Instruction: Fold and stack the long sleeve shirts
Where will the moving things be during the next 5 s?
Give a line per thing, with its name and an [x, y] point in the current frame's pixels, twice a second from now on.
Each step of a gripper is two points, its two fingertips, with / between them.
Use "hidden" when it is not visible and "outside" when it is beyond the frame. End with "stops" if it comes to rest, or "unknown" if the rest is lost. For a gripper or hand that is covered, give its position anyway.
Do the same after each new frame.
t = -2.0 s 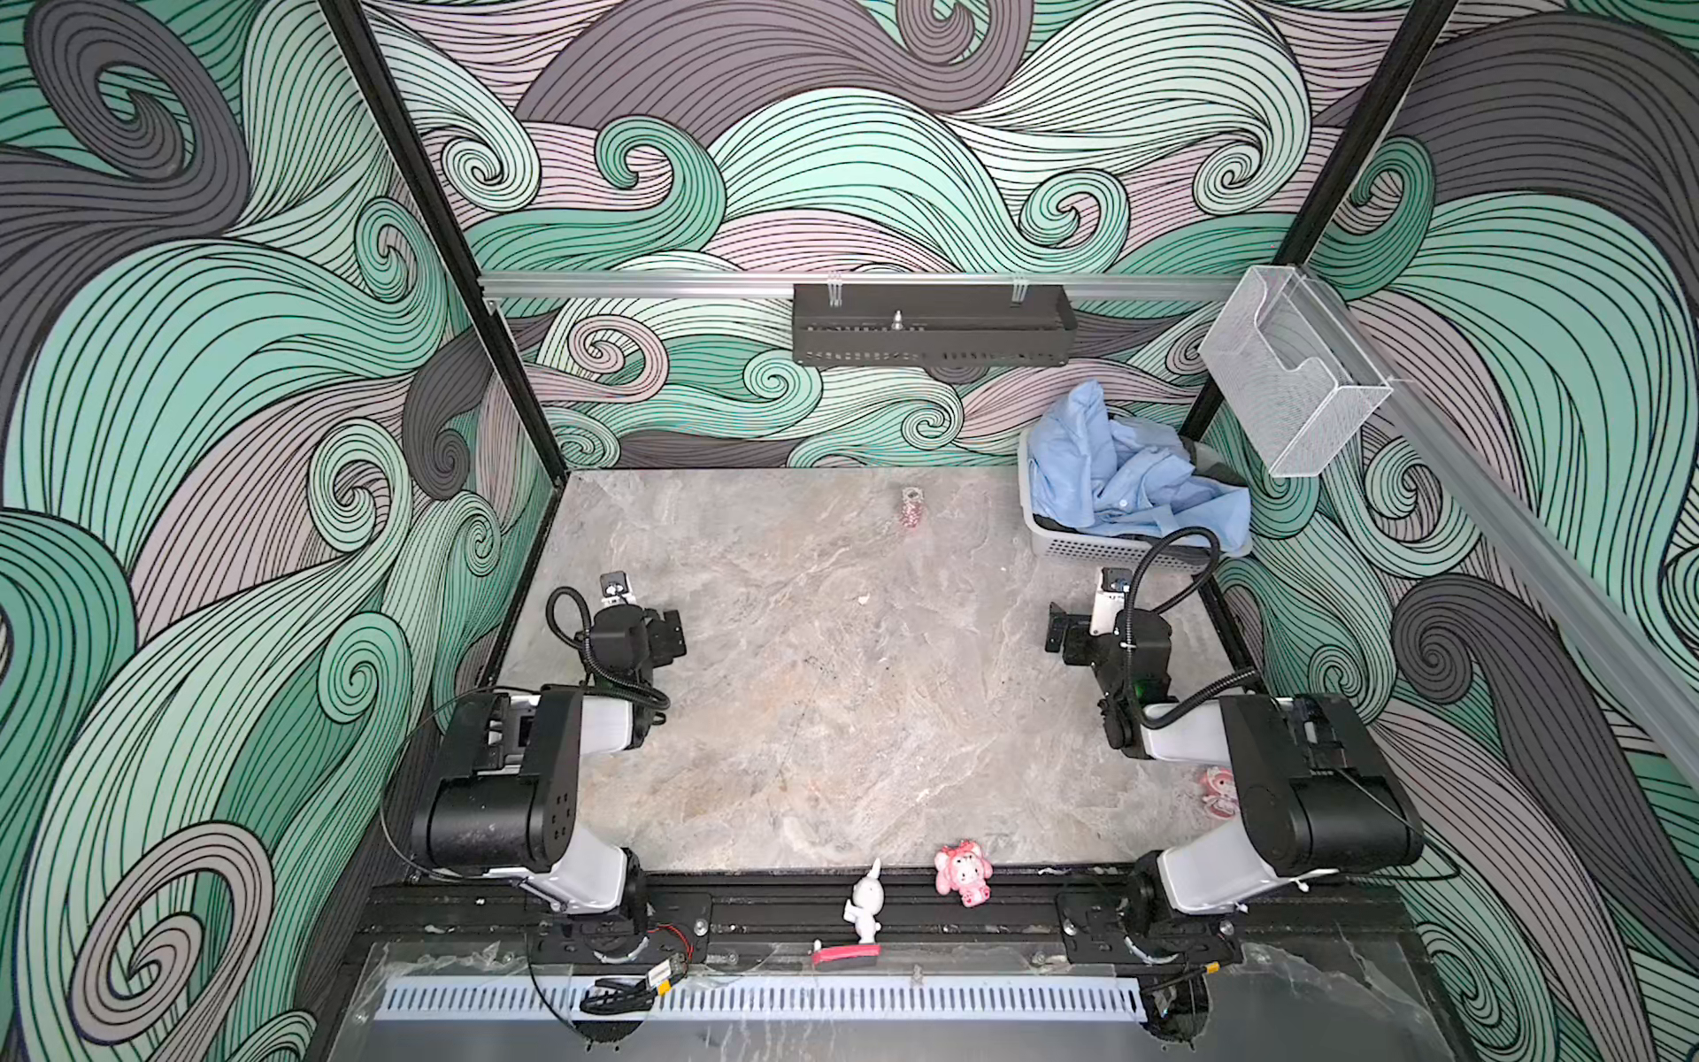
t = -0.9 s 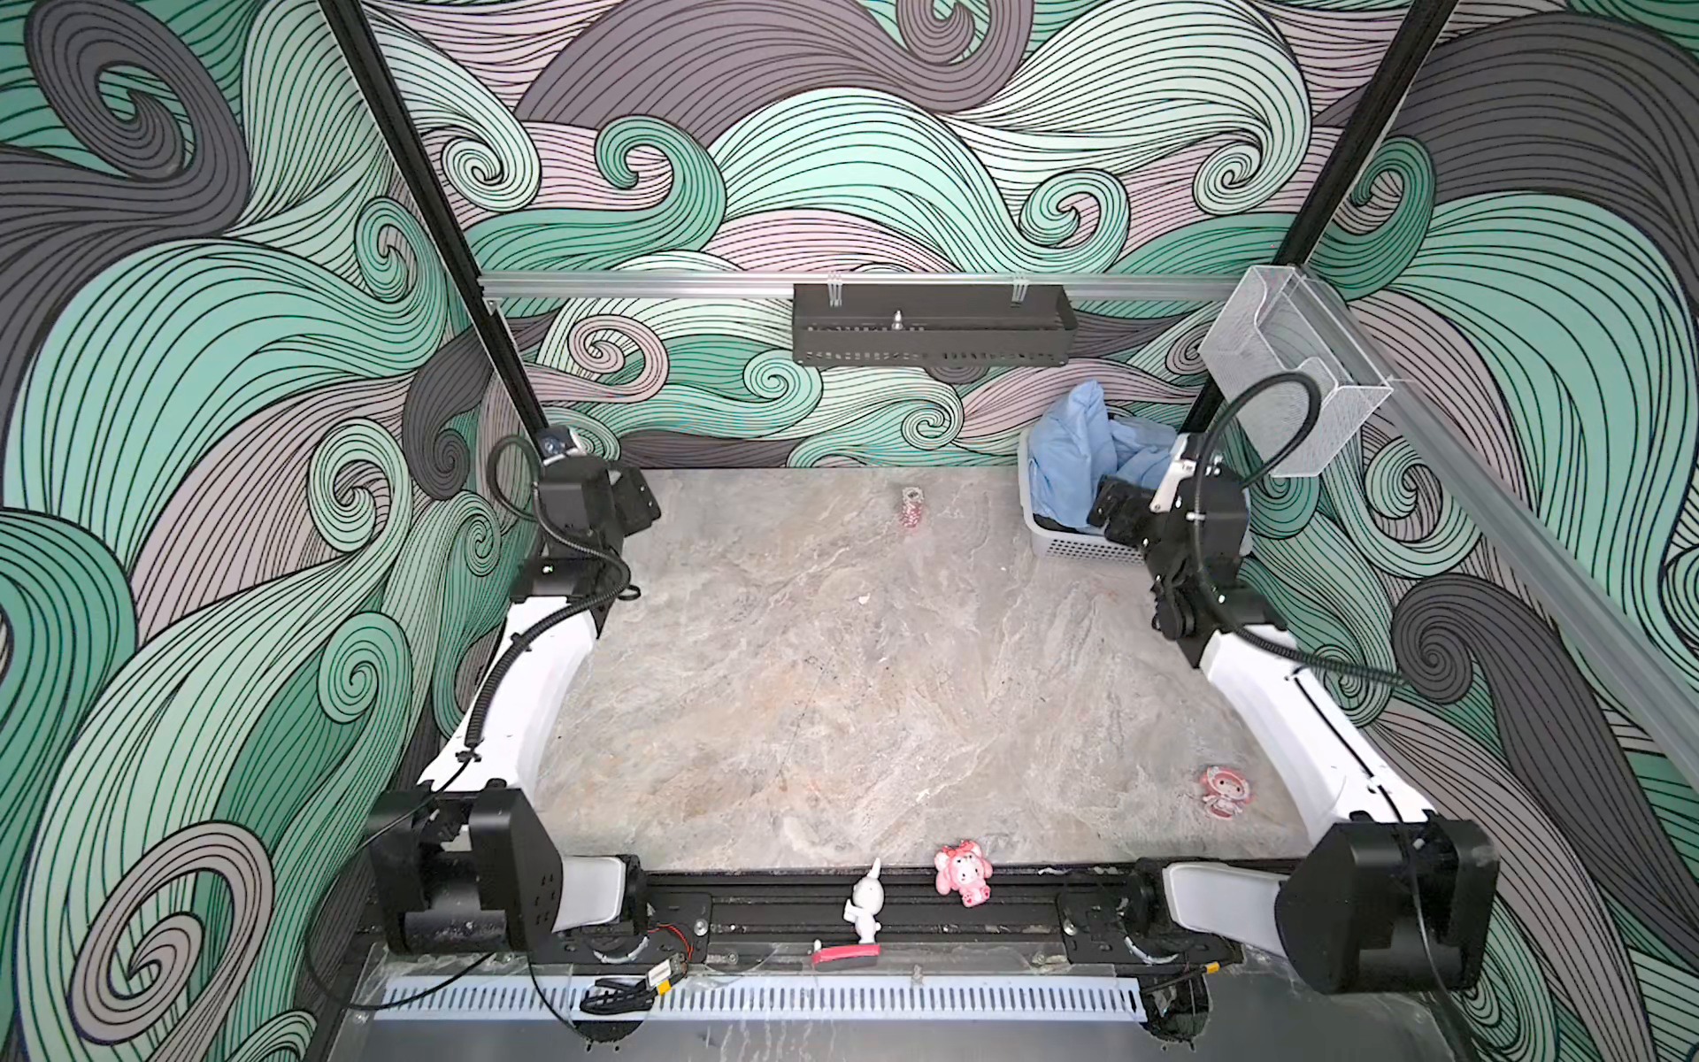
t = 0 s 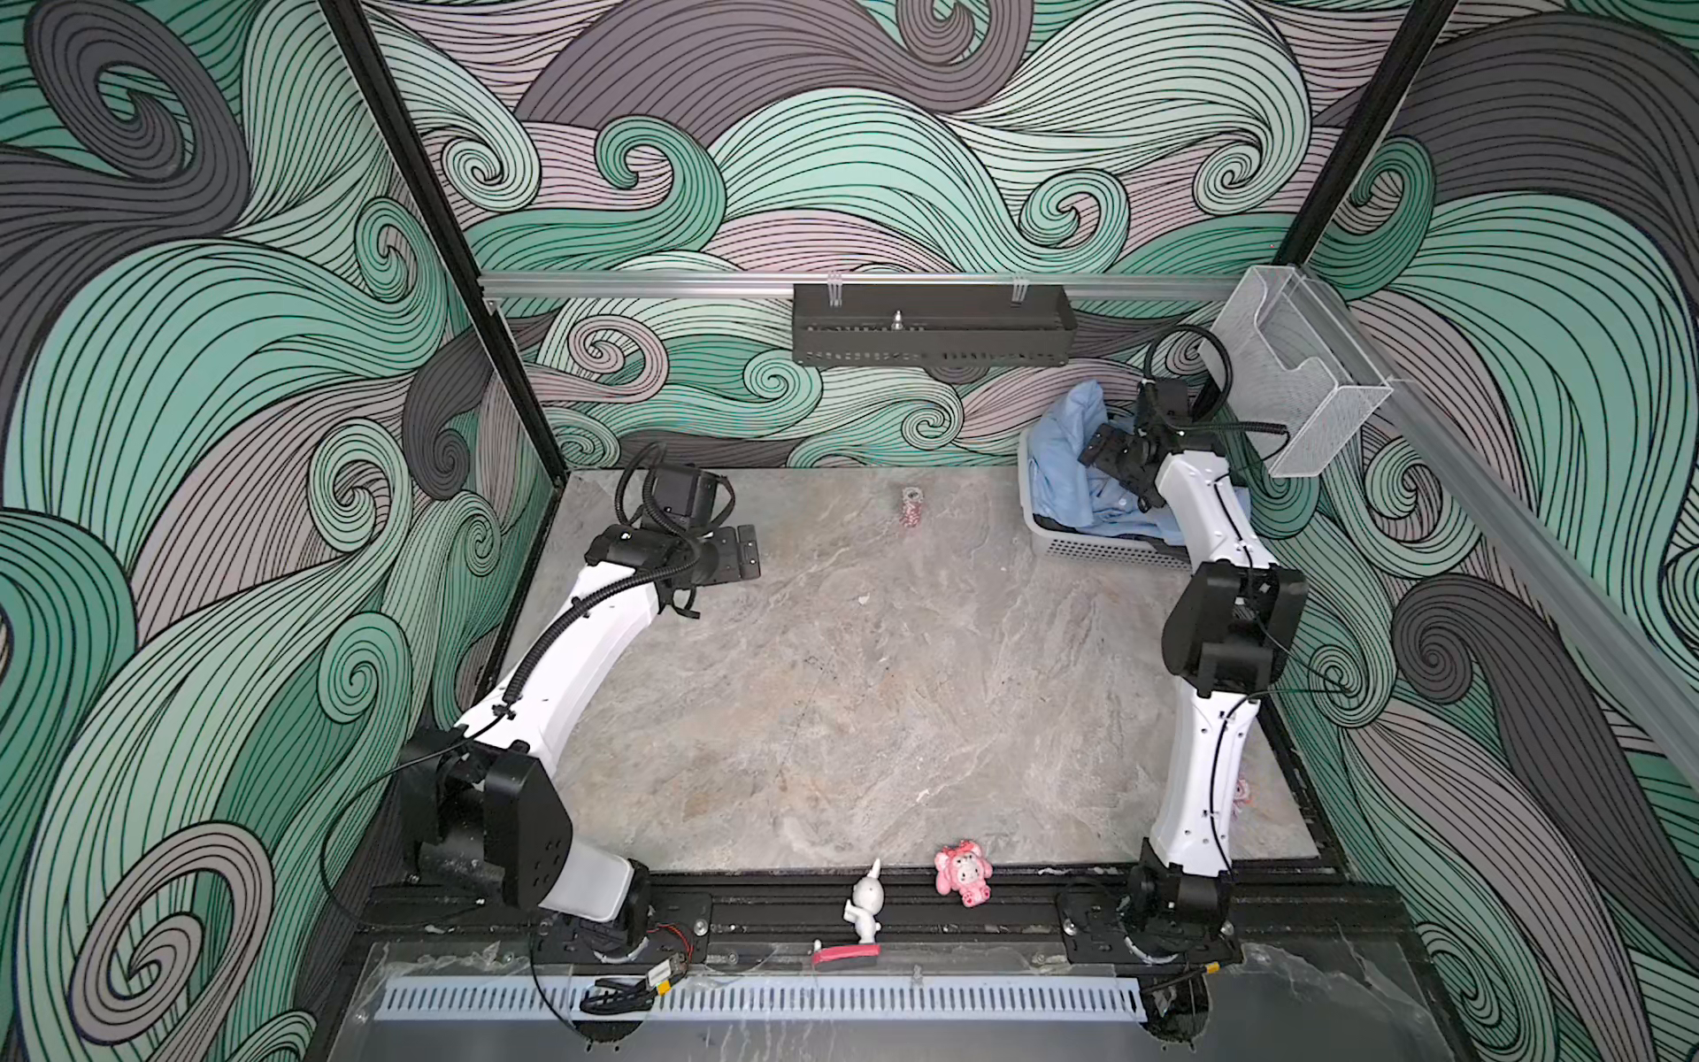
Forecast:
light blue long sleeve shirt: [1126, 478] [1124, 474] [1129, 448] [1014, 507] [863, 529] [817, 620] [812, 704] stops
robot's left gripper: [684, 563]/[749, 552] [679, 558]/[746, 547] [645, 551]/[719, 538] [602, 577]/[682, 560] [571, 579]/[655, 560] [576, 599]/[658, 580] [630, 666]/[702, 649] [662, 759]/[721, 721] [657, 737]/[717, 699] [655, 725]/[716, 689] [664, 754]/[715, 710]
robot's right gripper: [1095, 454]/[1145, 484] [1123, 472]/[1124, 473] [1164, 320]/[1165, 320] [1016, 382]/[1017, 382] [837, 360]/[837, 360] [869, 502]/[872, 501] [1022, 639]/[1067, 636] [1015, 585]/[1075, 594] [994, 540]/[1034, 558] [951, 558]/[951, 558] [960, 566]/[1006, 574]

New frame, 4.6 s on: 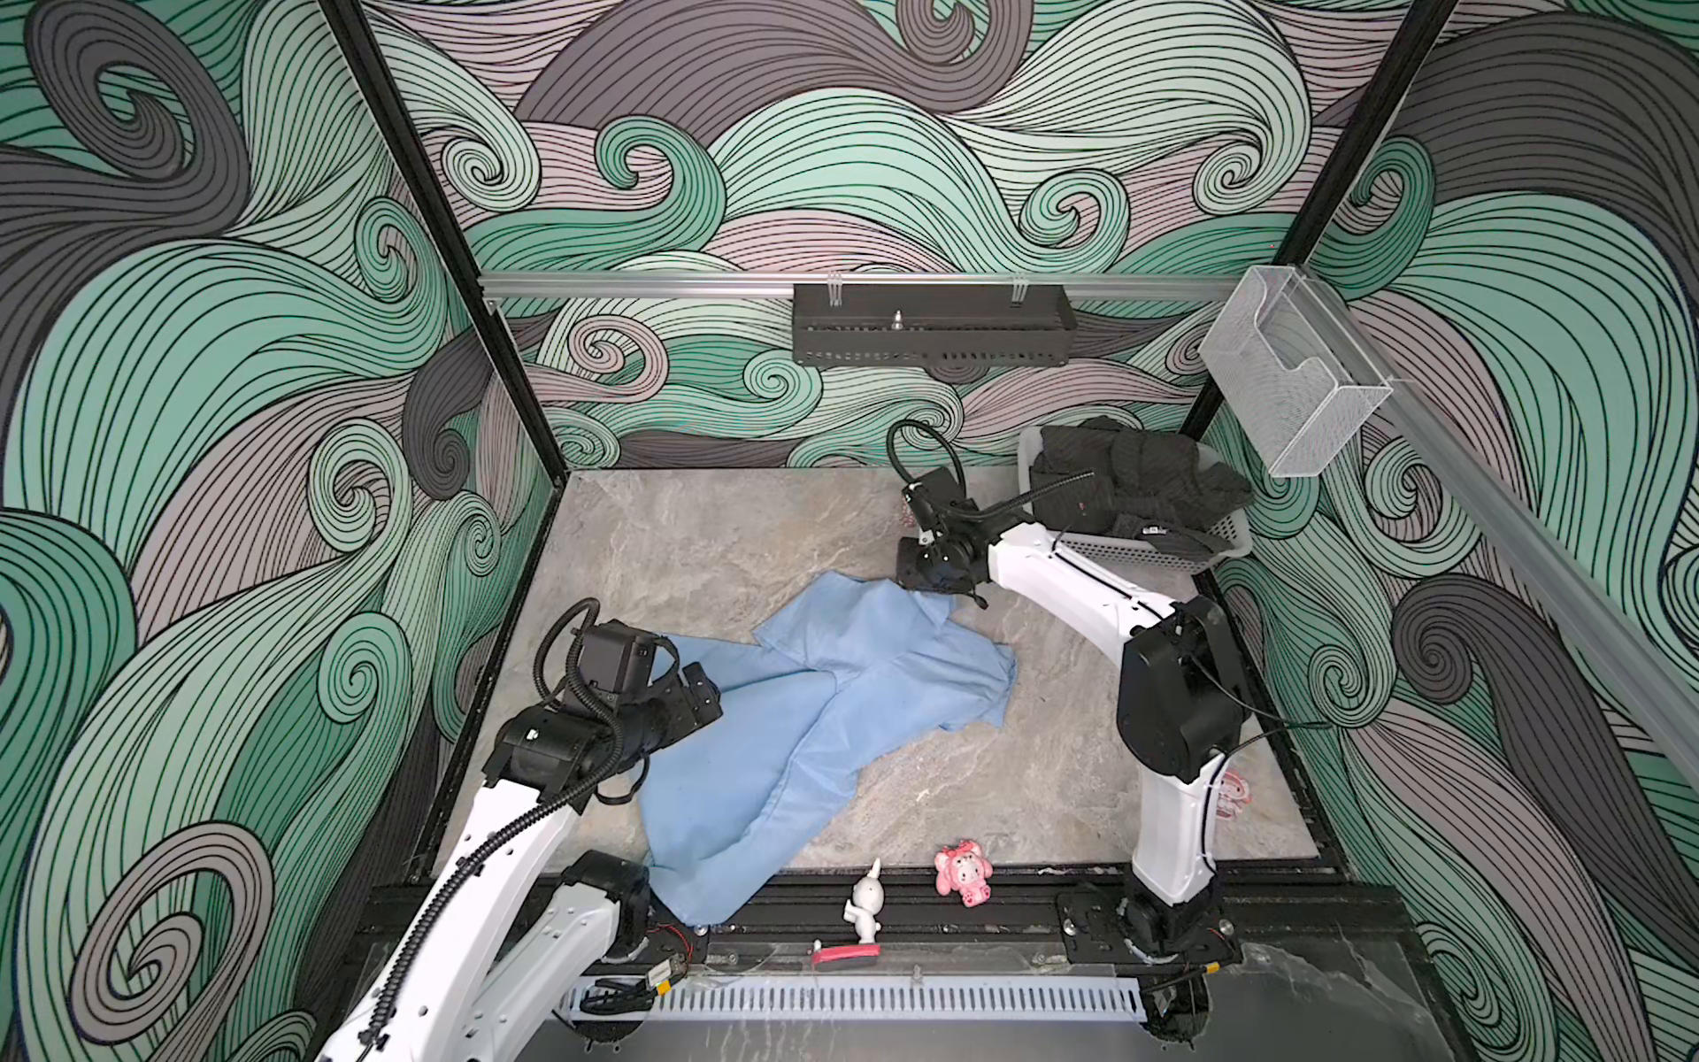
light blue long sleeve shirt: [807, 709] [807, 709] [807, 709] [807, 706] [828, 640] [831, 638] [843, 630] stops
robot's left gripper: [655, 726]/[716, 690] [680, 799]/[723, 750] [688, 839]/[729, 785] [673, 755]/[714, 715] [703, 628]/[739, 597] [655, 617]/[703, 574] [638, 665]/[688, 621] [664, 736]/[711, 683] [680, 782]/[713, 717] [682, 768]/[687, 715] [683, 762]/[681, 723]
robot's right gripper: [908, 574]/[926, 576] [973, 565]/[1023, 574] [966, 619]/[1016, 627] [963, 618]/[1011, 624] [955, 607]/[1001, 614] [904, 545]/[948, 543] [914, 558]/[915, 558] [970, 510]/[970, 510] [1005, 630]/[1005, 630] [1019, 641]/[1019, 641] [1018, 643]/[1019, 642]

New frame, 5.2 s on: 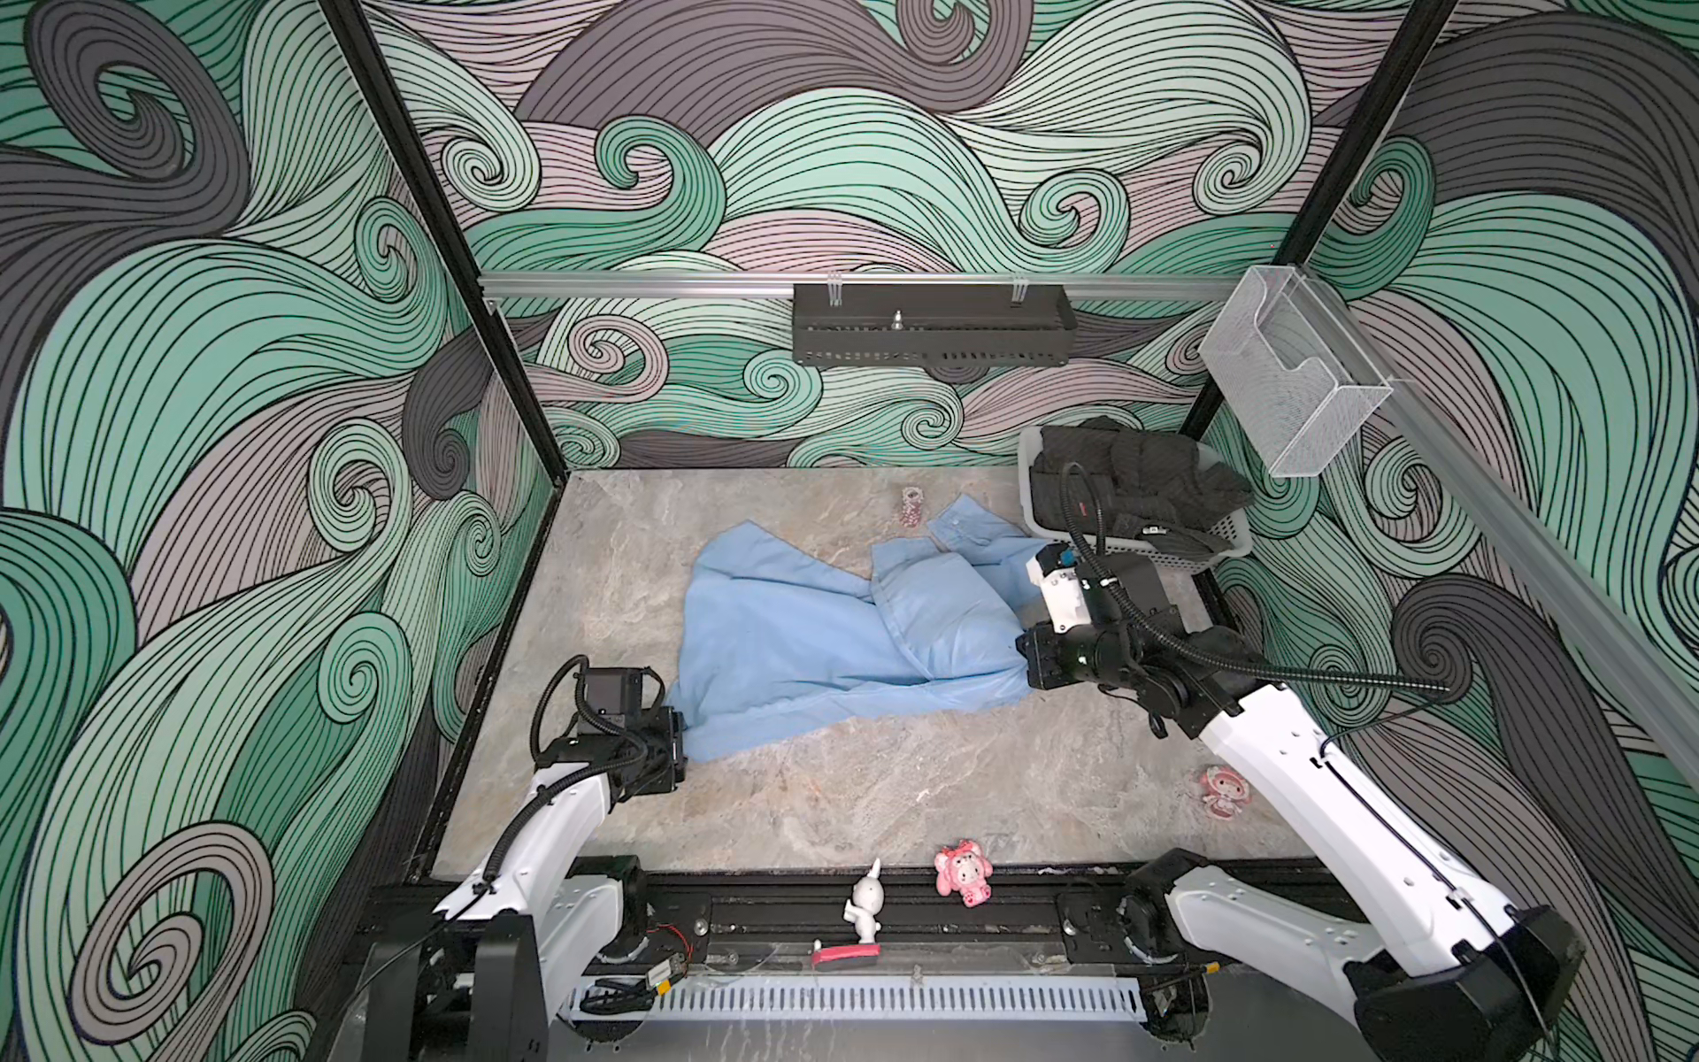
light blue long sleeve shirt: [847, 629] [863, 619] [885, 604] [892, 595] [872, 610] [853, 625] [834, 640] [837, 654] [840, 668] stops
robot's left gripper: [685, 758]/[683, 728] [658, 669]/[658, 669] [628, 434]/[629, 434] [652, 560]/[652, 560] [627, 345]/[627, 345] [660, 620]/[660, 620] [661, 740]/[662, 739] [642, 764]/[665, 732] [668, 712]/[689, 680] [681, 715]/[700, 685] [646, 724]/[667, 694]
robot's right gripper: [1018, 644]/[1019, 644] [1039, 618]/[1039, 618] [1073, 405]/[1073, 405] [1047, 530]/[1047, 530] [1034, 327]/[1034, 327] [1019, 560]/[1020, 560] [1044, 667]/[1044, 667] [1050, 721]/[1088, 721] [1028, 645]/[1078, 656] [990, 643]/[1031, 658] [1027, 657]/[1067, 678]

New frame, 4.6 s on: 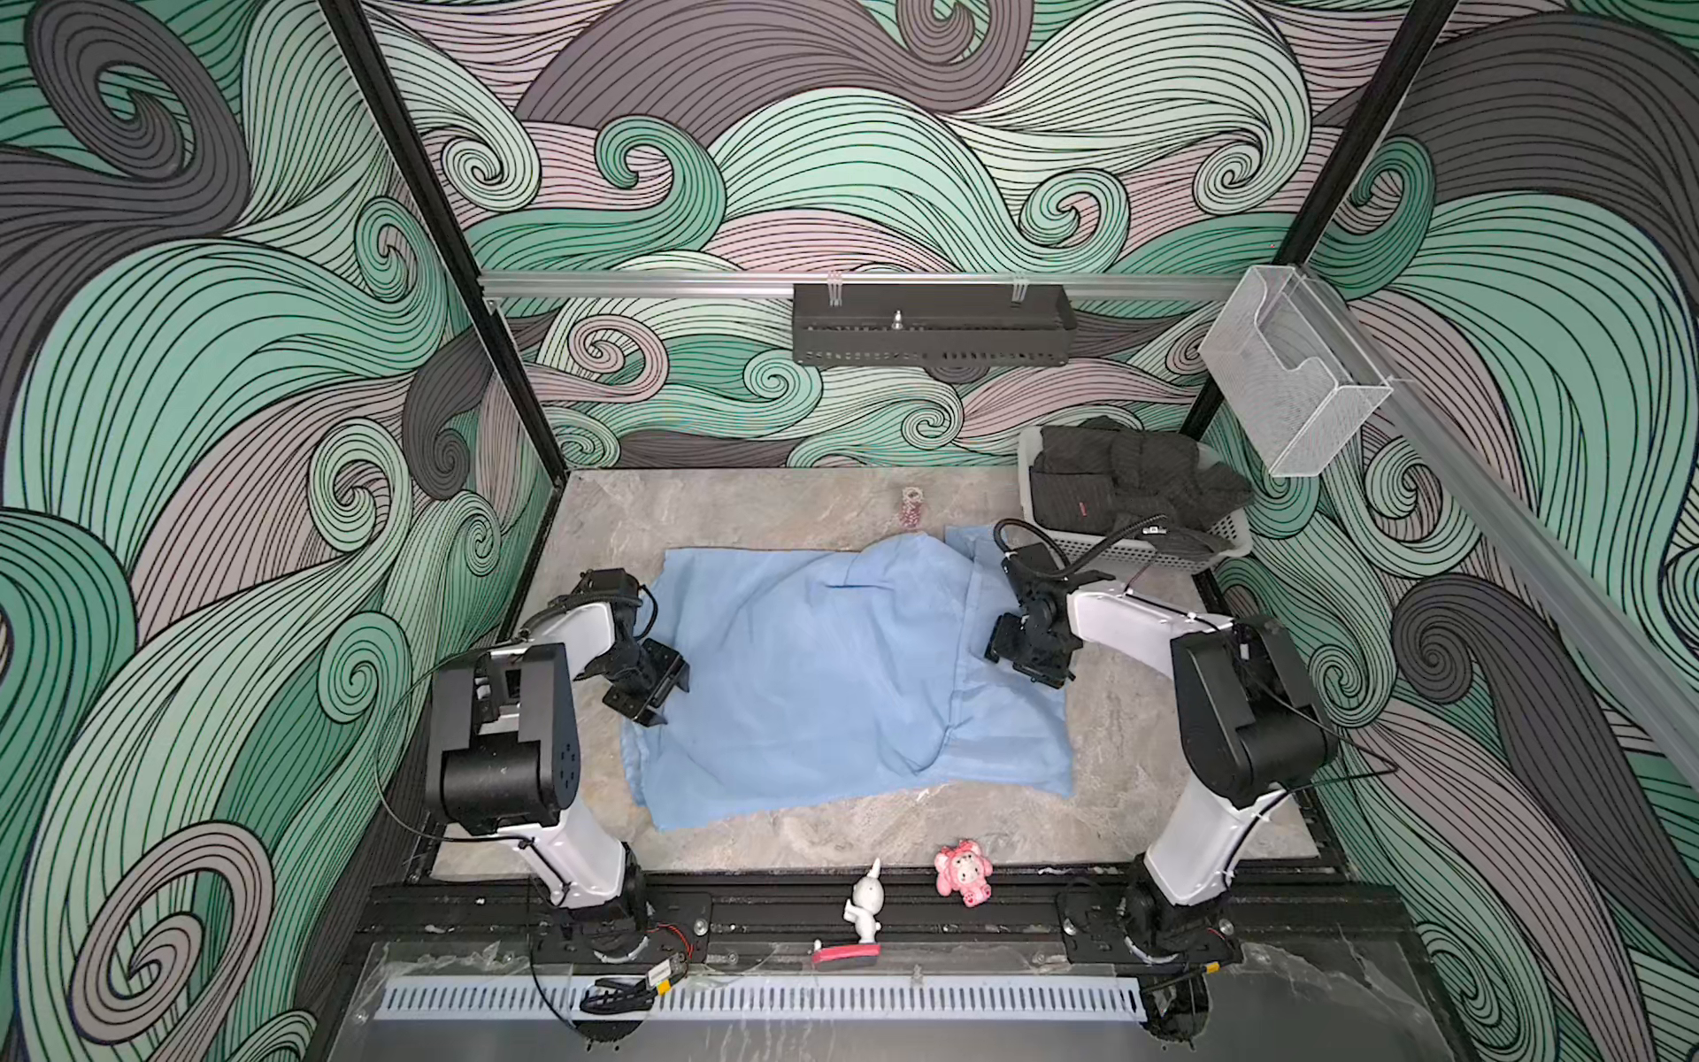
light blue long sleeve shirt: [842, 677] [842, 677] [842, 677] [842, 677] [842, 677] [842, 675] [842, 677] [841, 687] [842, 706] [844, 709] [856, 726]
robot's left gripper: [665, 721]/[684, 691] [647, 686]/[669, 655] [656, 601]/[679, 572] [657, 595]/[679, 566] [653, 596]/[674, 567] [649, 592]/[670, 563] [643, 598]/[666, 568] [610, 594]/[632, 559] [607, 608]/[628, 573] [673, 578]/[695, 550] [668, 626]/[686, 603]
robot's right gripper: [995, 660]/[1035, 677] [1023, 620]/[1066, 642] [968, 545]/[1013, 561] [983, 562]/[1014, 571] [988, 576]/[999, 578] [1011, 546]/[1011, 546] [1018, 627]/[1018, 627] [837, 784]/[837, 784] [840, 766]/[885, 743] [919, 584]/[959, 589] [971, 649]/[1011, 657]

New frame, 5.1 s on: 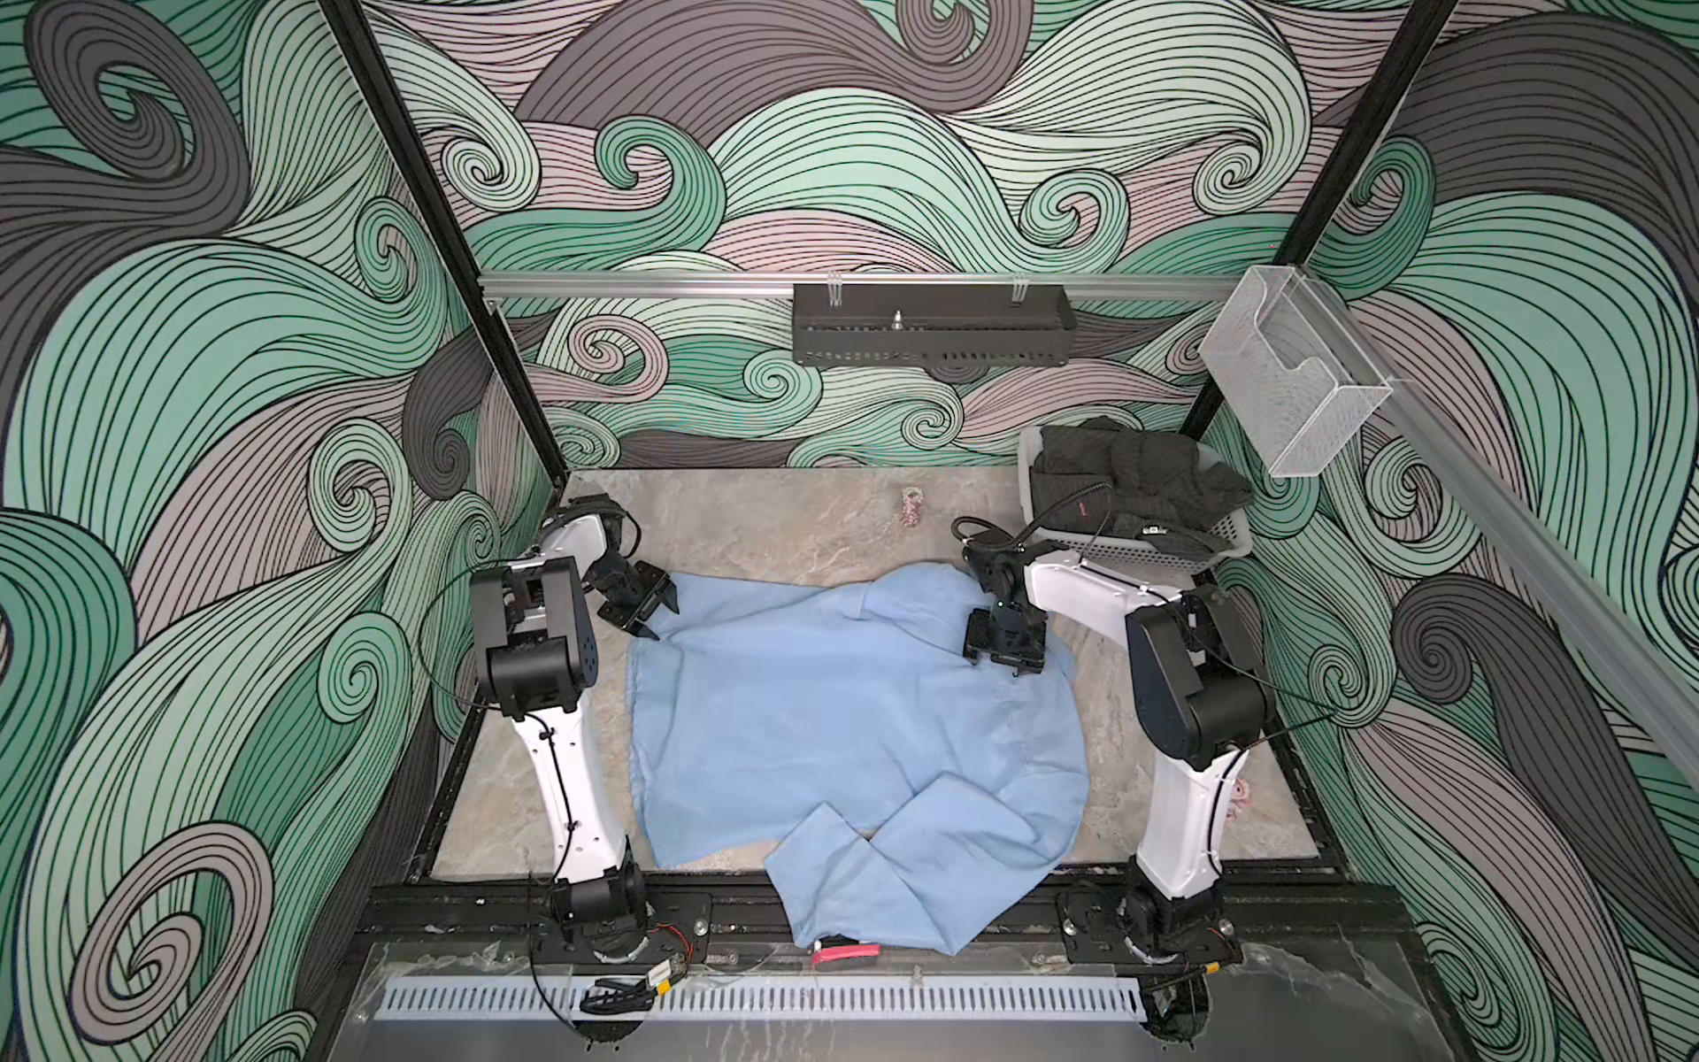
robot's left gripper: [658, 636]/[677, 612] [638, 560]/[661, 532] [672, 587]/[693, 570] [666, 592]/[666, 592] [664, 588]/[664, 588] [654, 580]/[655, 580] [629, 592]/[629, 592] stops
robot's right gripper: [977, 661]/[1017, 670] [974, 561]/[1018, 574] [978, 556]/[1020, 569] [969, 555]/[1009, 566] [956, 566]/[994, 573] [1006, 537]/[1008, 537] [1152, 490]/[1155, 491] [1087, 440]/[1090, 440] [805, 414]/[807, 412] [812, 484]/[855, 454] [854, 575]/[902, 564]

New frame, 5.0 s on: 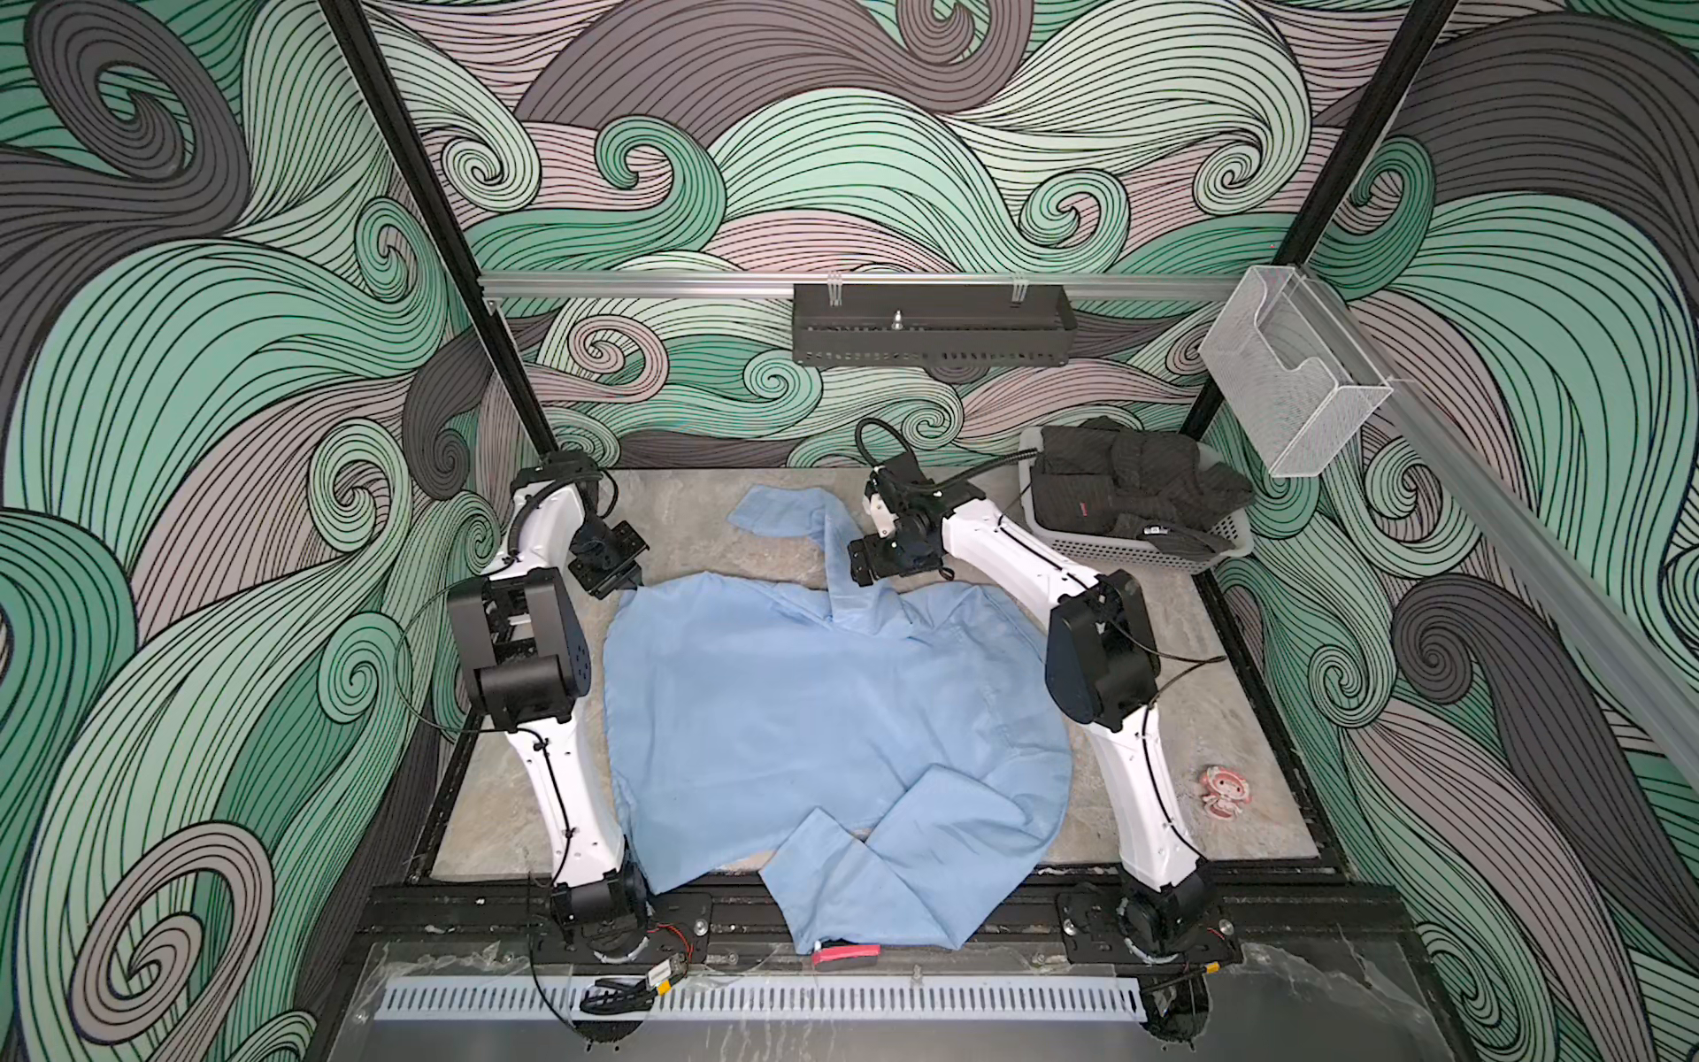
robot's right gripper: [854, 575]/[902, 564] [859, 537]/[860, 537] [846, 501]/[883, 491] [946, 546]/[982, 543] [989, 580]/[1014, 582] [945, 612]/[979, 611] [962, 597]/[1000, 597] [957, 588]/[993, 587] [998, 596]/[1000, 596] [1016, 597]/[1026, 597] [997, 578]/[1033, 583]

